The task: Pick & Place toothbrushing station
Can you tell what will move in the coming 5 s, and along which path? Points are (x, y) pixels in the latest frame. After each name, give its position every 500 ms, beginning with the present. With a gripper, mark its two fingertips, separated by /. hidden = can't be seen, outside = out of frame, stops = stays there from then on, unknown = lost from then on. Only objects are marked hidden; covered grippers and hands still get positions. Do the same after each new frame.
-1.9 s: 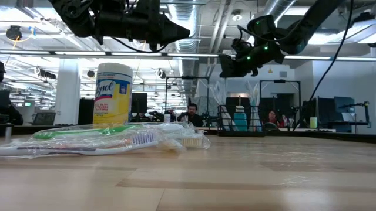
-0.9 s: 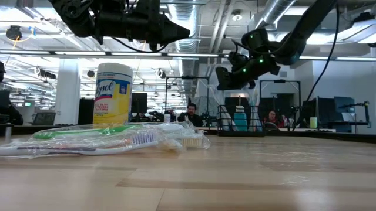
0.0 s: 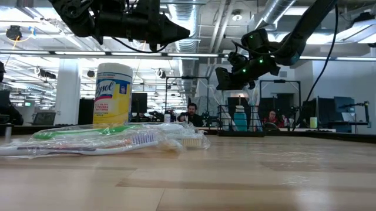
wrapped pale blue toothbrush: (223, 97) (223, 96) (223, 95) (223, 99) (223, 103) stops
robot's left gripper: (189, 34)/(190, 32) (189, 34)/(190, 32) (189, 34)/(190, 32) (189, 34)/(190, 32) (189, 34)/(190, 33) (189, 34)/(190, 33) (189, 37)/(190, 35) (183, 57)/(182, 55) (157, 97)/(156, 96) (130, 118)/(127, 118) (117, 129)/(114, 129)
robot's right gripper: (218, 88)/(220, 88) (219, 81)/(222, 82) (221, 84)/(223, 84) (220, 90)/(223, 90) (220, 91)/(223, 91) (218, 90)/(224, 91) (221, 77)/(229, 78) (222, 62)/(227, 64) (218, 58)/(221, 60) stops

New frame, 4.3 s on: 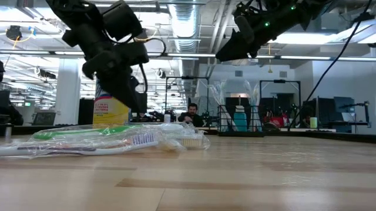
wrapped green toothbrush: hidden hidden hidden hidden hidden (122, 106) (151, 64) (167, 44) (180, 33) (193, 29) (201, 30)
robot's left gripper: (139, 112)/(137, 111) (119, 127)/(116, 127) (117, 129)/(114, 130) (105, 138)/(102, 139) (106, 137)/(106, 137) (129, 102)/(129, 102) (155, 60)/(155, 59) (167, 32)/(167, 32) (178, 28)/(178, 28) (196, 27)/(196, 26) (201, 27)/(201, 27)
robot's right gripper: (217, 57)/(220, 60) (217, 57)/(220, 60) (217, 57)/(220, 60) (217, 57)/(220, 60) (218, 57)/(220, 60) (217, 57)/(220, 59) (215, 53)/(218, 55) (214, 50)/(217, 53) (208, 29)/(209, 34) (206, 22)/(207, 27) (205, 15)/(206, 20)

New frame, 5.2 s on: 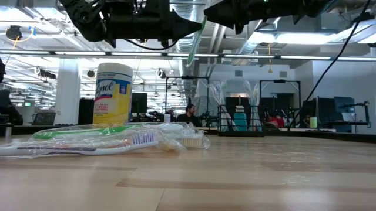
wrapped green toothbrush: (201, 29) (202, 30) (205, 34) (221, 47) (237, 60) (251, 67) (260, 72) (261, 75) (260, 80) (255, 92) (253, 103)
robot's left gripper: (201, 26)/(201, 26) (201, 26)/(201, 25) (199, 33)/(200, 32) (199, 39)/(201, 37) stops
robot's right gripper: (205, 13)/(206, 17) (205, 13)/(206, 14) (207, 20)/(207, 20) (223, 32)/(223, 32) (237, 47)/(237, 47) (252, 55)/(252, 55) (260, 60)/(260, 60) (261, 64)/(261, 64) (261, 66)/(261, 66) (252, 81)/(252, 81) (250, 94)/(250, 94)

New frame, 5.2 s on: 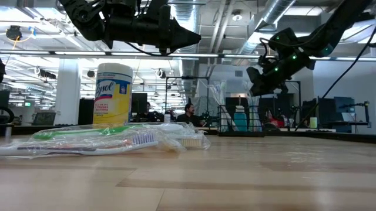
wrapped pink toothbrush with yellow bristles: (122, 143) (122, 143) (122, 143) (122, 143) (122, 143) (122, 143) (123, 143) (126, 143) (148, 139) (167, 77) (180, 55)
wrapped green toothbrush: (106, 131) (106, 131) (106, 131) (106, 131) (106, 131) (106, 131) (106, 131) (107, 131) (113, 131) (89, 123) (82, 136)
wrapped pink toothbrush with white bristles: (154, 138) (154, 138) (154, 138) (154, 138) (154, 138) (154, 138) (154, 138) (156, 138) (166, 137) (177, 97) (163, 128)
robot's left gripper: (199, 40)/(200, 38) (199, 40)/(200, 38) (199, 48)/(200, 45) (172, 94)/(170, 93) (151, 111)/(147, 111) (148, 114)/(139, 115) (148, 130)/(136, 133) (143, 141)/(134, 143) (140, 139)/(138, 140) (153, 83)/(153, 84) (164, 65)/(164, 66)
robot's right gripper: (248, 94)/(250, 95) (248, 88)/(250, 89) (248, 71)/(250, 72) (238, 56)/(239, 57) (232, 54)/(233, 56) stops

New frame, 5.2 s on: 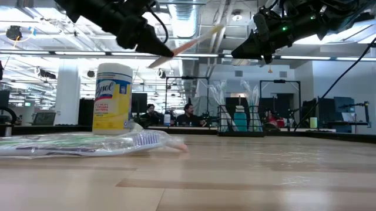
wrapped pink toothbrush with yellow bristles: (186, 46) (189, 21) (194, 19) (198, 21) (203, 22) (205, 22) (209, 25) (217, 32) (221, 36) (225, 40) (234, 56)
robot's left gripper: (172, 55)/(172, 55) (184, 28)/(184, 28) (192, 24)/(192, 23) (202, 22)/(203, 21) (204, 28)/(204, 27) (204, 27)/(204, 26) (213, 36)/(213, 35) (214, 35)/(215, 34) (214, 38)/(215, 35) (214, 47)/(215, 44) (217, 49)/(218, 46)
robot's right gripper: (232, 54)/(233, 56) (230, 48)/(231, 50) (227, 26)/(227, 28) (225, 18)/(226, 20) (216, 19)/(217, 21) (216, 11)/(216, 15) (216, 6)/(217, 11) (216, 12)/(216, 13) (216, 16)/(216, 17) (223, 25)/(223, 25) (230, 48)/(230, 48)

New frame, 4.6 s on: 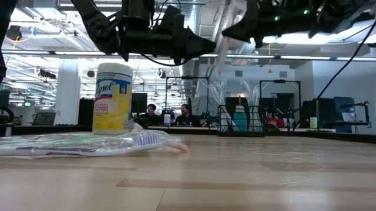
wrapped pink toothbrush with yellow bristles: (226, 41) (236, 60) (231, 70) (227, 81) (229, 86) (229, 92) (227, 100) (227, 103) stops
robot's left gripper: (214, 48)/(216, 45) (217, 49)/(218, 46) (218, 49)/(219, 46) (217, 54)/(218, 51) (217, 54)/(218, 51) (217, 54)/(218, 51) (217, 54)/(218, 51) (217, 55)/(218, 52) (216, 61)/(217, 58) (195, 71)/(195, 67) (142, 105)/(142, 103)
robot's right gripper: (223, 33)/(223, 33) (232, 51)/(232, 51) (231, 64)/(231, 64) (223, 75)/(223, 75) (225, 82)/(226, 82) (224, 84)/(225, 85) (221, 95)/(223, 95) (221, 88)/(224, 89) (223, 69)/(227, 72) (222, 60)/(225, 63) (219, 59)/(221, 62)

